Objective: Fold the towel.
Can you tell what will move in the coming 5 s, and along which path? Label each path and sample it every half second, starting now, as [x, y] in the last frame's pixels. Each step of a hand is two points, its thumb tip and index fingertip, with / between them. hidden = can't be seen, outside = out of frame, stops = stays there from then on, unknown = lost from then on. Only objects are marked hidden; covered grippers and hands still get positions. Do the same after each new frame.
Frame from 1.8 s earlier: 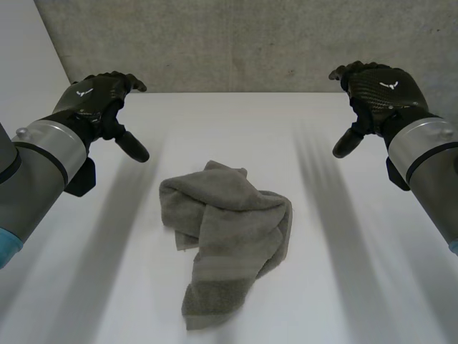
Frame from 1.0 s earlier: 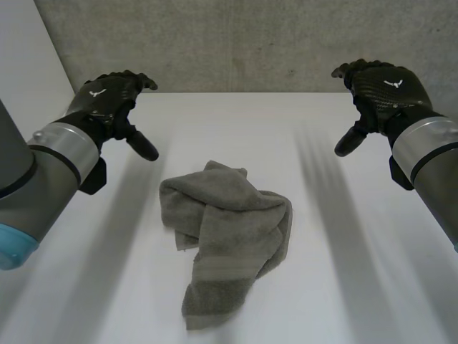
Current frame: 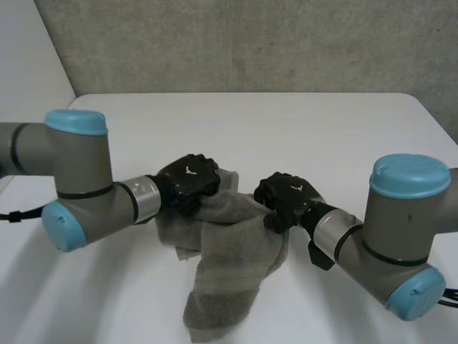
grey towel: [225, 242] [219, 103] [209, 166] [206, 189] [205, 190] [204, 191] [202, 193] [199, 194] [196, 192] stops
left robot hand: [199, 206]/[215, 188] [146, 65]/[158, 52] [151, 176]/[163, 135] [157, 203]/[187, 156] [146, 215]/[186, 175] [123, 233]/[170, 197] [105, 238]/[147, 204] [107, 225]/[135, 202] [99, 221]/[123, 200] [89, 215]/[109, 195] [91, 220]/[111, 201]
right robot hand: [267, 222]/[258, 199] [266, 76]/[249, 48] [283, 186]/[239, 135] [277, 217]/[232, 161] [274, 229]/[232, 187] [284, 235]/[244, 203] [290, 227]/[252, 193] [268, 232]/[230, 196] [258, 238]/[225, 209] [272, 224]/[246, 200] [287, 227]/[243, 186]

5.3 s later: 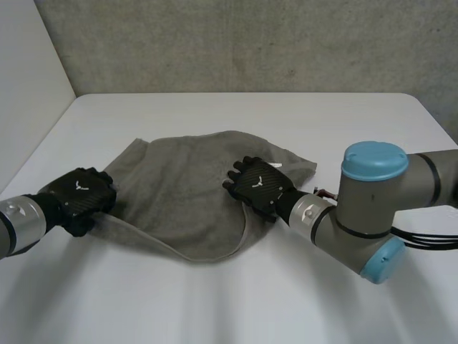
grey towel: [195, 192] [195, 193] [192, 191] [198, 105] [218, 142] [230, 172] [228, 174] [228, 175] [228, 177] stops
left robot hand: [93, 223]/[112, 206] [94, 223]/[113, 205] [92, 230]/[110, 211] [97, 90]/[109, 72] [114, 149]/[129, 122] [126, 209]/[139, 186] [109, 212]/[123, 189] [100, 211]/[113, 190] [100, 210]/[114, 188] stops
right robot hand: [270, 219]/[224, 185] [256, 231]/[233, 215] [281, 209]/[256, 188] [301, 47]/[285, 18] [313, 172]/[291, 145] [306, 214]/[287, 193] [306, 218]/[287, 197] [312, 223]/[286, 200] [321, 230]/[282, 203] [332, 235]/[284, 204] [354, 233]/[307, 199]

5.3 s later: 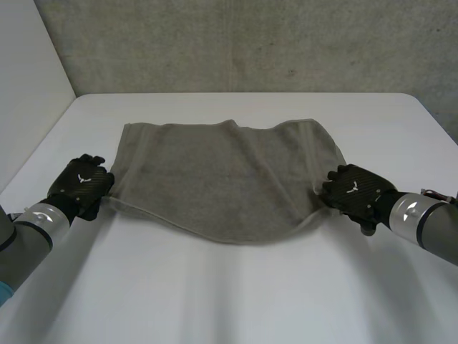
grey towel: [229, 179] [230, 180] [230, 181] [230, 181] [230, 181] [230, 161] [230, 127] [230, 93] [232, 133] [234, 167] [236, 172]
left robot hand: [99, 208]/[112, 185] [99, 208]/[113, 186] [100, 209]/[113, 186] [100, 209]/[114, 186] [99, 208]/[112, 185] [94, 173]/[106, 150] [86, 114]/[96, 91] [79, 56]/[87, 32] [96, 125]/[104, 104] [106, 180]/[115, 160] [96, 179]/[106, 161]
right robot hand: [367, 232]/[321, 196] [351, 230]/[314, 201] [336, 228]/[308, 206] [333, 237]/[298, 209] [324, 240]/[293, 214] [328, 193]/[306, 171] [347, 117]/[328, 93] [366, 42]/[349, 14] [356, 131]/[339, 105] [350, 201]/[334, 174] [359, 210]/[343, 178]

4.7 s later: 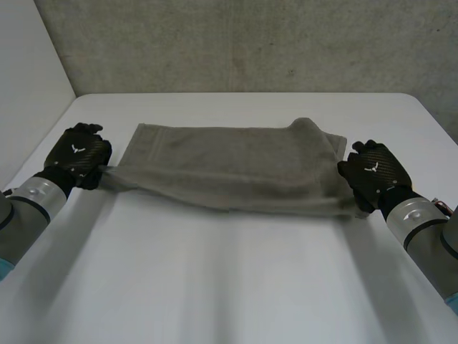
grey towel: [235, 169] [237, 173] [240, 169] [244, 169] [245, 188] [246, 182] [247, 181] [247, 181] [247, 181] [247, 182] [251, 185]
left robot hand: [99, 178]/[108, 159] [98, 181]/[107, 163] [90, 171]/[99, 153] [82, 157]/[90, 142] [100, 166]/[108, 154] [123, 151]/[131, 133] [126, 164]/[136, 122] [123, 173]/[135, 118] [130, 205]/[144, 148] stops
right robot hand: [356, 200]/[340, 168] [358, 221]/[342, 187] [385, 192]/[369, 162] [415, 144]/[401, 123] [382, 156]/[368, 137] [359, 143]/[347, 121] [364, 141]/[351, 106] [381, 156]/[365, 98] [381, 207]/[366, 168] [356, 198]/[342, 171] [293, 195]/[272, 159]

